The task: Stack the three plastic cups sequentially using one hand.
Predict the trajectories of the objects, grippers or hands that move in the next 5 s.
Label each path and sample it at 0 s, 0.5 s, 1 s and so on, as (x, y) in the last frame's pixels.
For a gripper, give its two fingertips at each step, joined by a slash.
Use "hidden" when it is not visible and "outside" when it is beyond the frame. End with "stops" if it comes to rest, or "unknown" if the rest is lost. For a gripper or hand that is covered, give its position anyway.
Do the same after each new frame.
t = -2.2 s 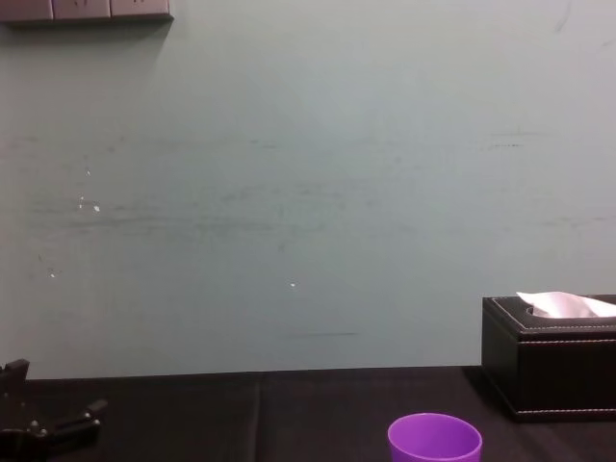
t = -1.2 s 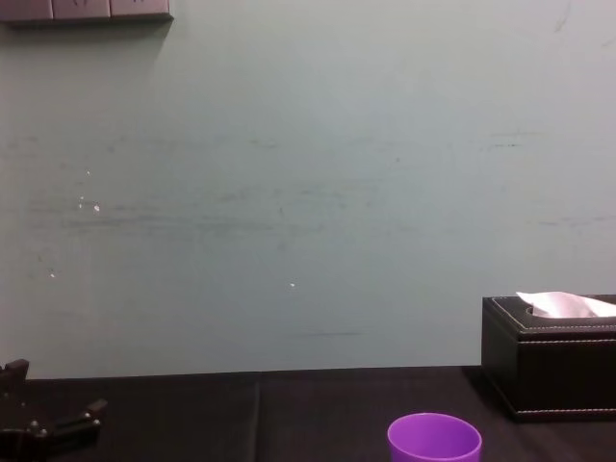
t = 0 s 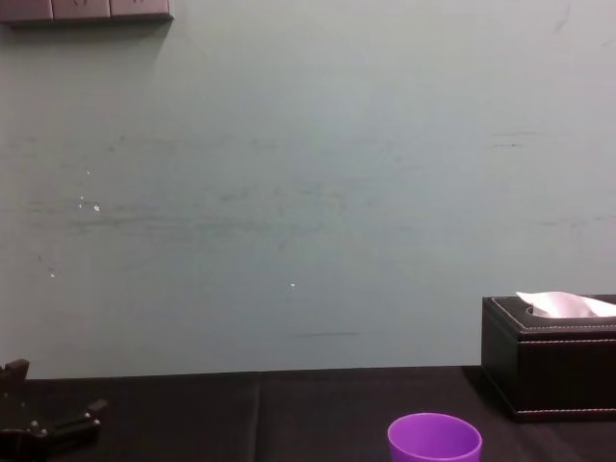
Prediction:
blue plastic cup: hidden hidden (614, 460) (588, 413) (528, 380) (479, 369) (451, 373) (436, 383) (432, 390) (433, 433) (434, 460)
right gripper: outside outside outside (561, 419)/(587, 378) (497, 382)/(527, 346) (449, 372)/(479, 338) (420, 377)/(451, 343) (406, 387)/(438, 353) (402, 396)/(434, 360) (401, 398)/(435, 351) (404, 401)/(438, 346)

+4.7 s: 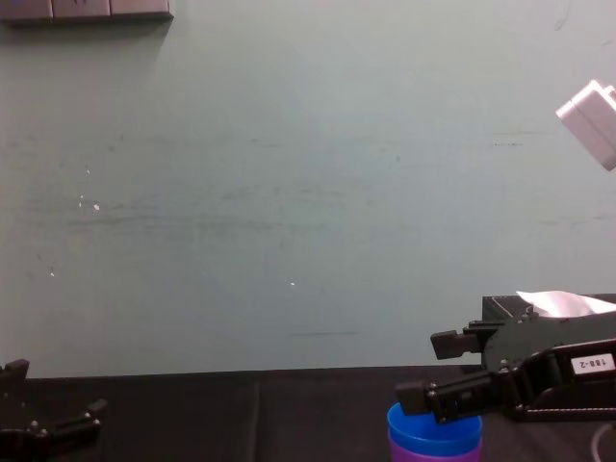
right gripper: (400, 399)/(436, 346) (406, 402)/(440, 346) (450, 437)/(472, 369) outside outside outside outside outside outside outside outside

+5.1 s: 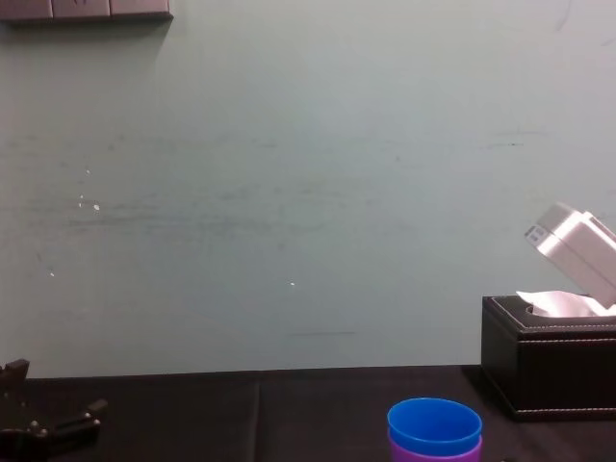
yellow-green plastic cup: hidden hidden (418, 446) (432, 345) (437, 342) (437, 353) (437, 368) (437, 383) (435, 412) (434, 443) (434, 448)
right gripper: outside outside (404, 457)/(420, 410) (416, 346)/(438, 313) (420, 344)/(443, 312) (420, 355)/(443, 322) (420, 369)/(443, 336) (420, 384)/(443, 350) (420, 392)/(443, 349) (420, 394)/(445, 343) (420, 393)/(446, 340)

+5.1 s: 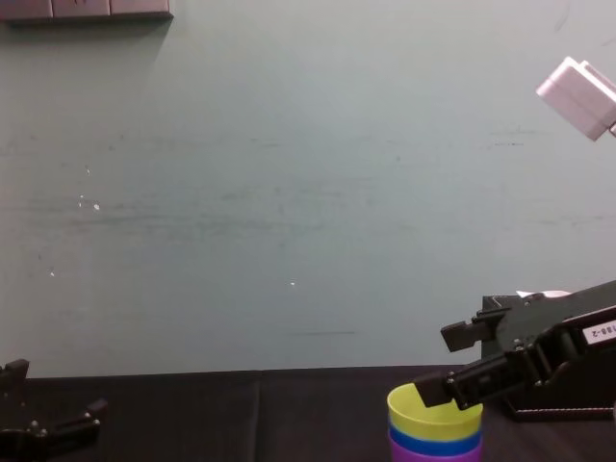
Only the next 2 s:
right gripper: (420, 393)/(446, 340) (464, 342)/(498, 296) (542, 348)/(585, 305) (583, 392)/(614, 348) (587, 402)/(614, 359)

